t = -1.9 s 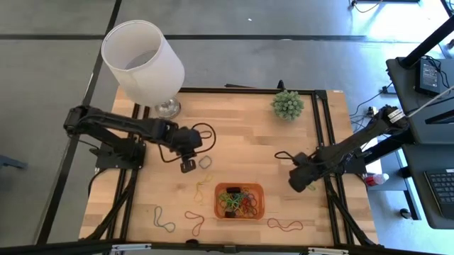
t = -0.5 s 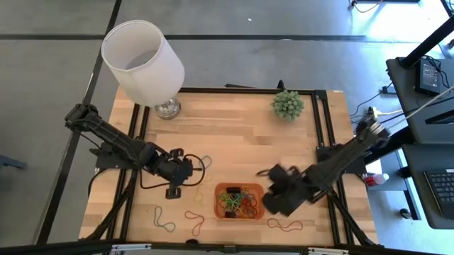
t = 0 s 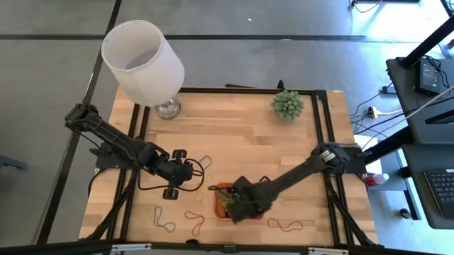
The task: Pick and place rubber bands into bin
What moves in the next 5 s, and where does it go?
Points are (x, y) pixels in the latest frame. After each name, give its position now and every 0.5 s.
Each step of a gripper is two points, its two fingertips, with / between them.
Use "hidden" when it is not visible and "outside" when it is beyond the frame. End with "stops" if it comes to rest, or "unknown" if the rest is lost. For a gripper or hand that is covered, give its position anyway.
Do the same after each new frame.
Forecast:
teal rubber band: (205, 162) (205, 162) (205, 162) (205, 162) hidden hidden hidden (233, 194) hidden hidden hidden
robot's left gripper: (188, 180)/(188, 180) (189, 177)/(188, 180) (191, 170)/(190, 179) (193, 164)/(195, 173) (200, 155)/(204, 162) (203, 157)/(206, 161) (207, 159)/(207, 159) (238, 179)/(238, 179) (232, 193)/(232, 194) (231, 190)/(234, 198) (228, 175)/(228, 176)
robot's right gripper: (249, 198)/(249, 198) (251, 200)/(253, 198) (244, 205)/(250, 199) (261, 191)/(264, 184) (287, 185)/(289, 181) (292, 193)/(294, 189) (293, 195)/(294, 191) (292, 189)/(293, 185) (292, 189)/(293, 185) (296, 195)/(297, 191) (291, 207)/(291, 206)

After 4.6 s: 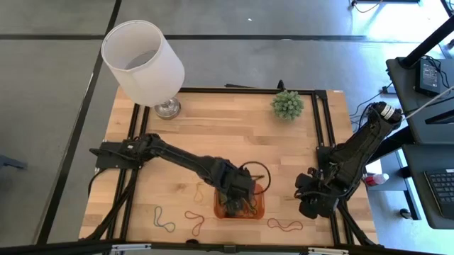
red rubber band: (285, 225) (285, 225) (285, 225) hidden hidden hidden hidden hidden hidden hidden (243, 205)
robot's left gripper: (233, 187)/(235, 194) (226, 174)/(226, 174) (215, 167)/(215, 167) (191, 167)/(191, 167) (188, 176)/(188, 176) (193, 176)/(193, 176) (196, 171)/(196, 172) (196, 171)/(196, 171) (196, 170)/(196, 171) (195, 172)/(195, 175) (200, 163)/(202, 169)
robot's right gripper: (296, 197)/(297, 193) (290, 209)/(291, 209) (276, 217)/(276, 217) (281, 231)/(282, 228) (282, 231)/(284, 224) (296, 228)/(296, 227) (283, 207)/(283, 207) (237, 203)/(237, 203) (238, 207)/(240, 204) (253, 204)/(256, 194) (290, 197)/(293, 190)

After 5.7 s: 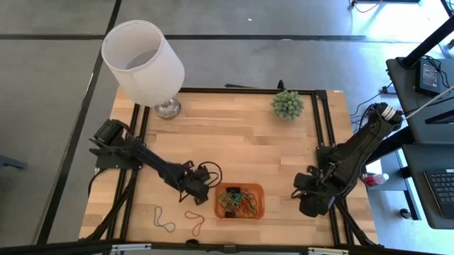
robot's left gripper: (202, 186)/(202, 186) (206, 181)/(206, 181) (240, 188)/(240, 188) (239, 190)/(239, 192) (238, 193)/(238, 201) (238, 193)/(239, 199) (237, 196)/(238, 201) (237, 195)/(238, 201) (236, 189)/(237, 194) (225, 170)/(224, 176) (219, 161)/(218, 167)
robot's right gripper: (297, 198)/(299, 191) (297, 197)/(297, 190) (296, 197)/(296, 189) (294, 195)/(295, 188) (288, 179)/(288, 179) (278, 164)/(278, 164) (281, 152)/(281, 152) (285, 145)/(285, 145) stops

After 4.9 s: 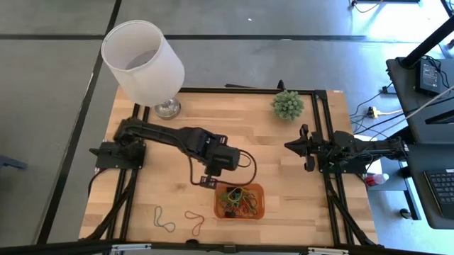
robot's left gripper: (222, 163)/(221, 169) (199, 157)/(199, 163) (175, 176)/(174, 181) (159, 197)/(160, 203) (159, 207)/(160, 211) (159, 210)/(159, 210) (170, 214)/(170, 214) (216, 200)/(216, 200) (244, 191)/(244, 191) (238, 203)/(239, 204) (239, 194)/(242, 203)

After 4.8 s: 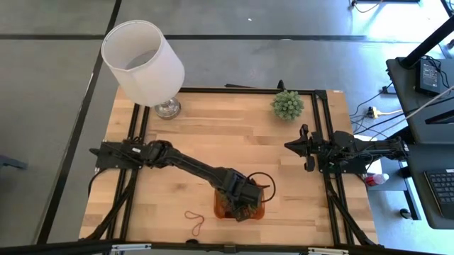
robot's left gripper: (238, 198)/(241, 205) (242, 184)/(245, 193) (216, 170)/(216, 177) (197, 200)/(195, 208) (195, 209)/(195, 217) (197, 211)/(196, 218) (199, 220)/(199, 220) (208, 219)/(208, 219) (200, 214)/(199, 219) (192, 214)/(191, 222) (187, 210)/(185, 220)

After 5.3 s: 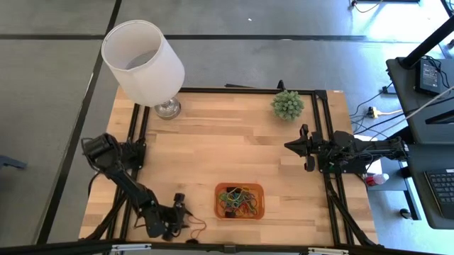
red rubber band: (197, 226) (205, 221) (212, 216) (225, 205) (241, 203) (236, 199) hidden (235, 202) stops
robot's left gripper: (192, 216)/(189, 226) (194, 219)/(194, 221) (197, 221)/(197, 221) (220, 201)/(220, 201) (239, 205)/(239, 205) (239, 205)/(240, 208) (247, 201)/(248, 209) (236, 179)/(236, 181) (203, 156)/(203, 156) (187, 149)/(187, 149) (182, 145)/(182, 145)

